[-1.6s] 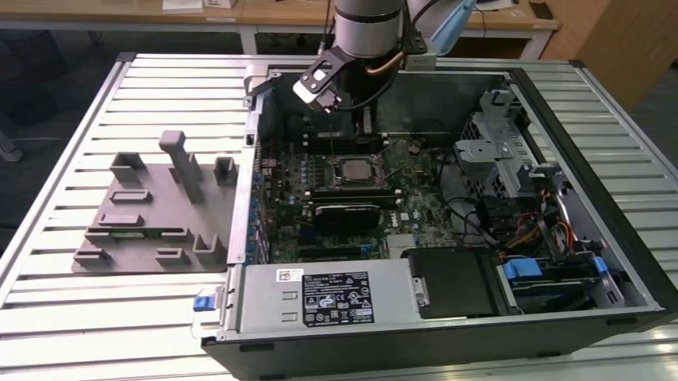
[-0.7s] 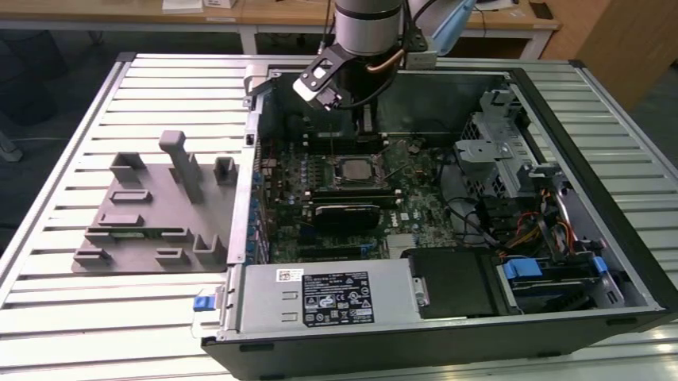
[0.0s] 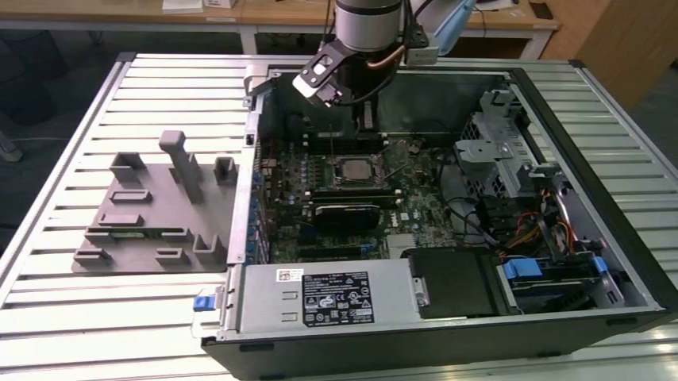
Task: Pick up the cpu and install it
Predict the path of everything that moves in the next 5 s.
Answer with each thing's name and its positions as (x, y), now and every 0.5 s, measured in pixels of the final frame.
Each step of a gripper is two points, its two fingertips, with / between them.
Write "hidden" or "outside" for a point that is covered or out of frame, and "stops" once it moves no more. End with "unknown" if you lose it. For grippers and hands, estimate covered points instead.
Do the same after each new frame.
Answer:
gripper: (361, 151)/(361, 151) (361, 149)/(361, 149) (361, 147)/(361, 147) (361, 147)/(361, 147) (366, 147)/(365, 147) (374, 147)/(374, 147) (385, 147)/(385, 147) (396, 147)/(396, 146) (406, 147)/(406, 146) (412, 147)/(412, 146) (417, 148)/(417, 147)

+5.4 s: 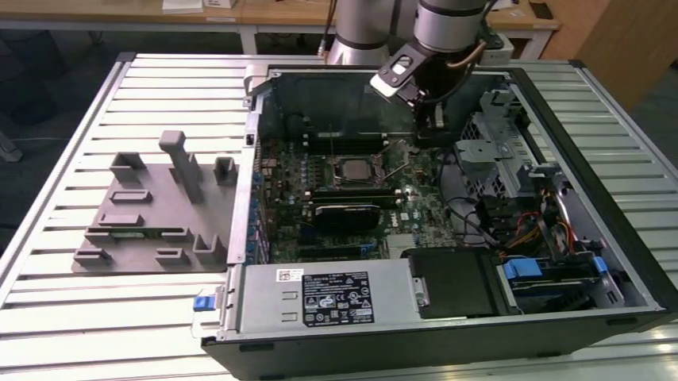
metal CPU socket retention plate: (393, 160) (393, 160) (393, 160) (393, 160) (393, 160) (389, 159) (384, 158) (379, 158) (371, 161) (363, 165) (357, 168)
gripper: (417, 151)/(417, 150) (415, 154)/(415, 154) (414, 158)/(414, 158) (413, 158)/(413, 158) (412, 158)/(412, 158) (407, 158)/(407, 158) (400, 158)/(400, 158) (393, 158)/(393, 158) (389, 158)/(389, 158) stops

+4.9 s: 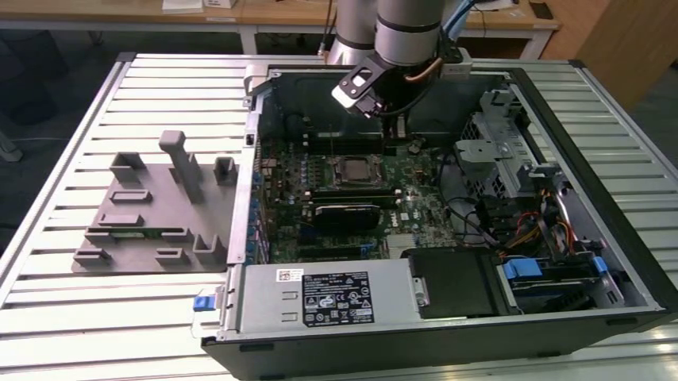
gripper: (387, 158)/(386, 158) (386, 158)/(386, 158) (381, 159)/(381, 159) (375, 160)/(375, 160) (371, 161)/(371, 161) stops

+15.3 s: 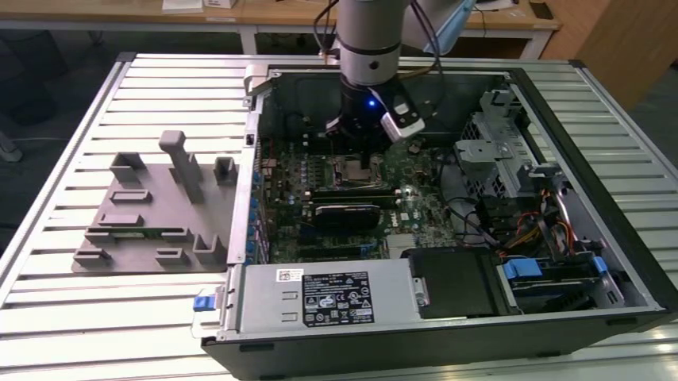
gripper: (363, 170)/(362, 170) (361, 170)/(360, 170) (356, 171)/(355, 171) (352, 171)/(352, 171) (350, 171)/(350, 171) (348, 171)/(347, 171) (345, 171)/(344, 171) (342, 172)/(342, 172) stops

